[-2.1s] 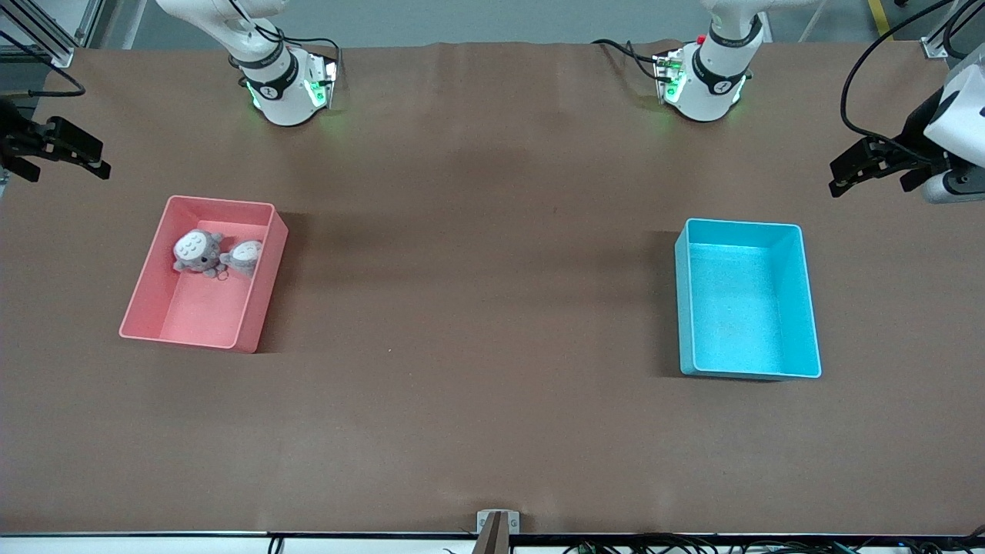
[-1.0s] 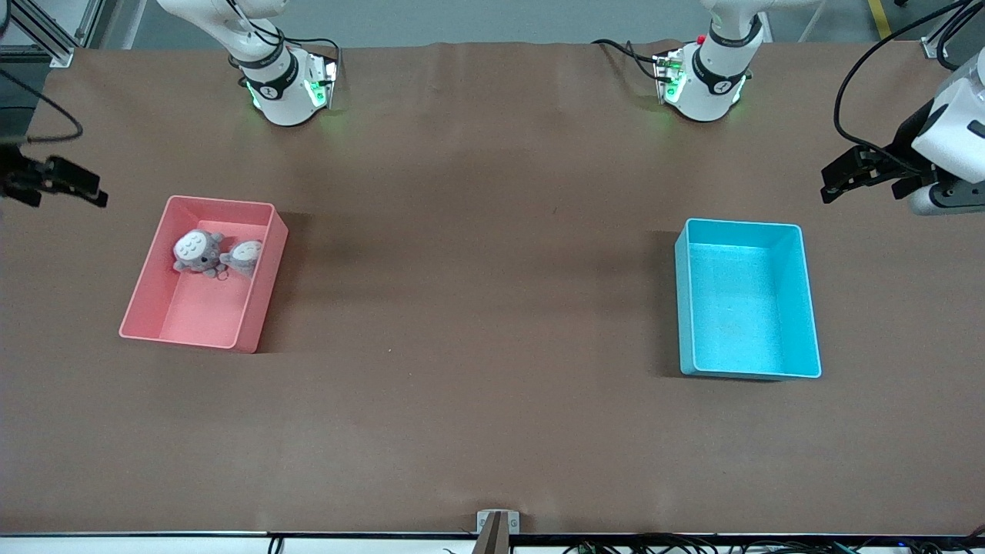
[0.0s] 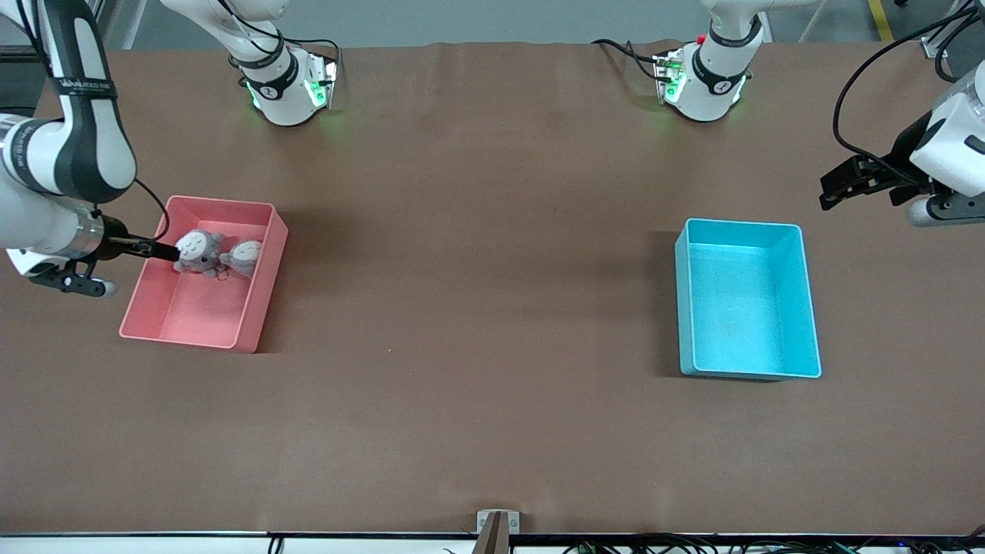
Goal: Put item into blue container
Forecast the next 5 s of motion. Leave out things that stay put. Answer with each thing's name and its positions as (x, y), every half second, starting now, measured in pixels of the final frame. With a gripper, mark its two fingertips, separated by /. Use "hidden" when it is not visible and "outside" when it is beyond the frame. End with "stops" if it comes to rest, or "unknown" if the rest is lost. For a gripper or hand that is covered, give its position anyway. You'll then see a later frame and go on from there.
grey plush toy: (199, 252) (199, 252) (199, 252) (199, 252) (199, 252) (198, 253) (191, 246) (215, 236) (308, 250) (400, 264) (477, 278)
robot's right gripper: (133, 246)/(176, 255) (163, 231)/(202, 243) (175, 234)/(212, 248) (178, 238)/(215, 251) (185, 239)/(212, 252) (196, 244)/(202, 247) (178, 237)/(183, 239) (208, 223)/(214, 227) (347, 245)/(350, 251) (454, 256)/(456, 261) (484, 271)/(485, 276)

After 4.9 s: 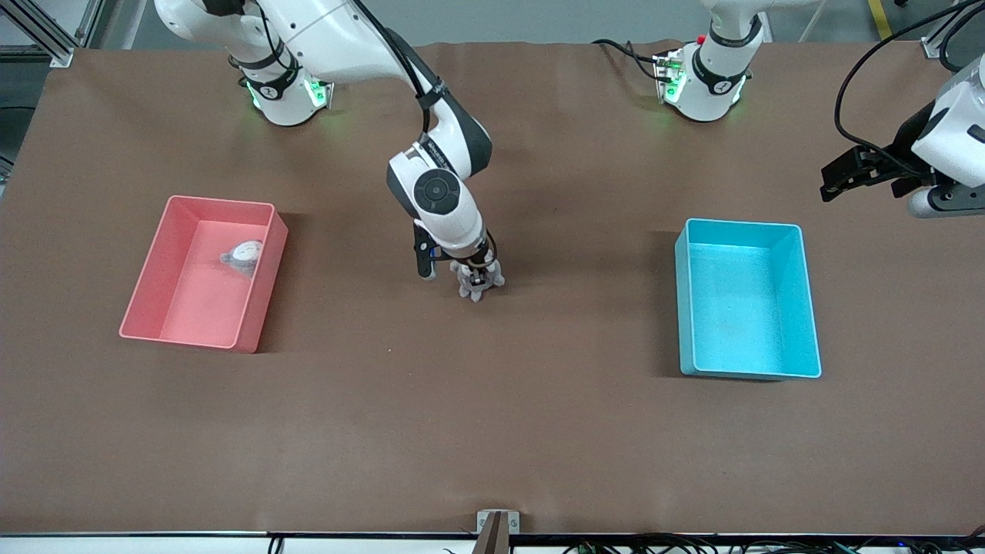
grey plush toy: (477, 275) (478, 292) (478, 299) (478, 299) (477, 299) (477, 299) (477, 299) (477, 299) (492, 316) (518, 345) (604, 358)
grey plush toy: (243, 257) (243, 257) (243, 257) (243, 257) (243, 257) (243, 257) (243, 257) (243, 256) (238, 251) (230, 244) (261, 240)
robot's left gripper: (825, 197)/(891, 193) (820, 199)/(885, 196) (824, 201)/(888, 197) (704, 241)/(761, 240) (540, 288)/(583, 272) (481, 296)/(510, 268) (467, 297)/(489, 267) (473, 310)/(494, 279) (474, 310)/(486, 294) (498, 341)/(507, 333) (612, 373)/(619, 368)
robot's right gripper: (482, 265)/(483, 270) (479, 283)/(481, 300) (393, 281)/(413, 320) (266, 264)/(292, 296) (204, 246)/(231, 271) (209, 240)/(229, 264) (222, 243)/(242, 267) (237, 251)/(251, 269) (243, 257)/(249, 264) (226, 249)/(233, 255) (226, 236)/(232, 245)

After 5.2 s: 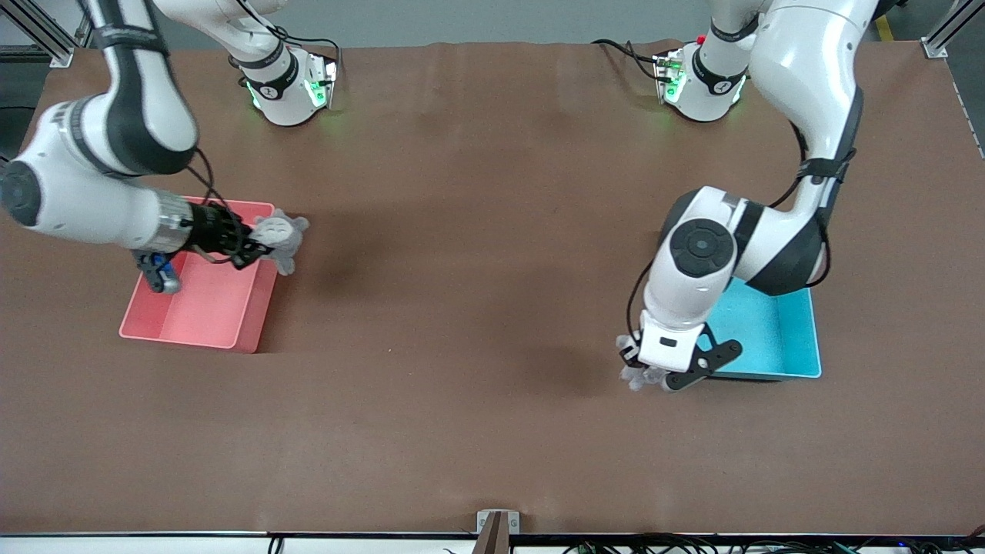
grey plush toy: (646, 362) (730, 337) (744, 326) (747, 327) (748, 329) hidden (749, 329) stops
grey plush toy: (279, 239) (416, 259) (473, 296) (477, 303) (475, 305) (473, 305) (472, 305) (470, 305) (467, 305) (473, 317) (497, 332)
robot's left gripper: (648, 364)/(655, 359) (734, 342)/(742, 341) (740, 332)/(758, 329) (745, 339)/(793, 330) (720, 321)/(772, 317) (636, 302)/(686, 294) (525, 299)/(563, 279) (470, 314)/(488, 281) (474, 324)/(485, 290) (469, 318)/(474, 303) (499, 342)/(504, 334)
robot's right gripper: (268, 238)/(274, 248) (398, 255)/(402, 266) (463, 290)/(465, 301) (463, 298)/(466, 307) (439, 293)/(453, 327) (367, 297)/(397, 330) (254, 271)/(298, 291) (128, 266)/(179, 275) (96, 259)/(147, 268) (85, 261)/(137, 270) (91, 256)/(143, 265)

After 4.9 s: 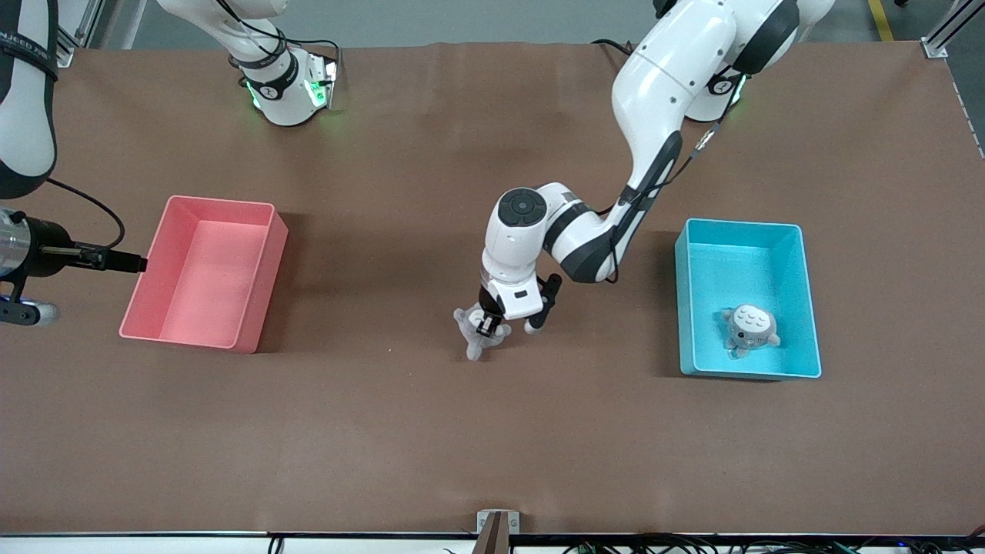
grey plush toy: (480, 329) (576, 343) (705, 320) (726, 305) (709, 326) stops
robot's left gripper: (489, 336)/(493, 328) (587, 356)/(591, 350) (713, 332)/(718, 329) (733, 320)/(750, 310) (769, 332)/(811, 305) (811, 298)/(869, 281) (817, 263)/(885, 251) (820, 214)/(892, 209) (844, 188)/(917, 186) (831, 187)/(902, 187) (851, 184)/(922, 182)
robot's right gripper: (91, 256)/(143, 265) (83, 246)/(137, 254) (75, 221)/(129, 229) (61, 202)/(117, 208) (53, 190)/(111, 196) (42, 182)/(102, 189) (35, 177)/(96, 184) (38, 181)/(98, 187) (47, 182)/(106, 186) stops

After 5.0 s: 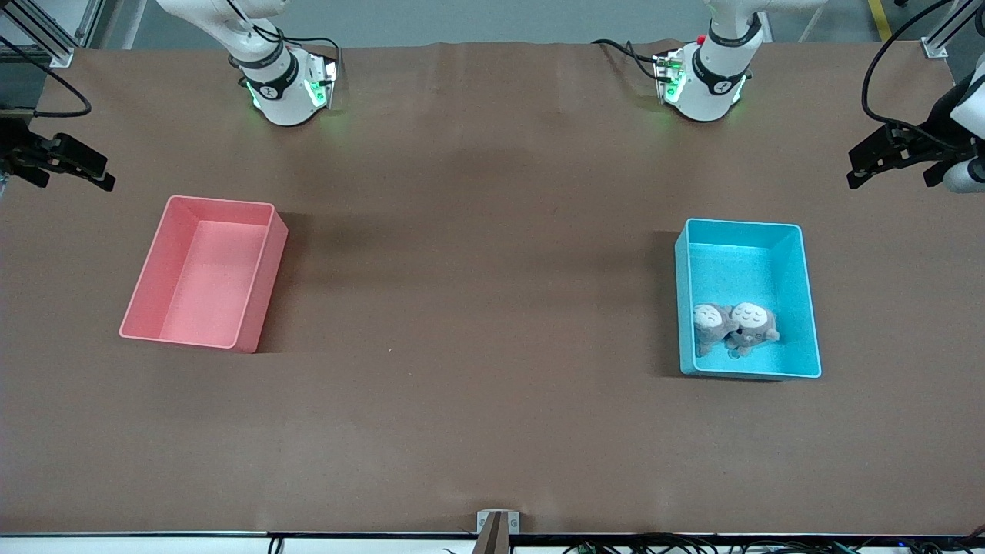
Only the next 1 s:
robot's left gripper: (851, 184)/(923, 182) (839, 180)/(909, 179) (821, 179)/(890, 180)

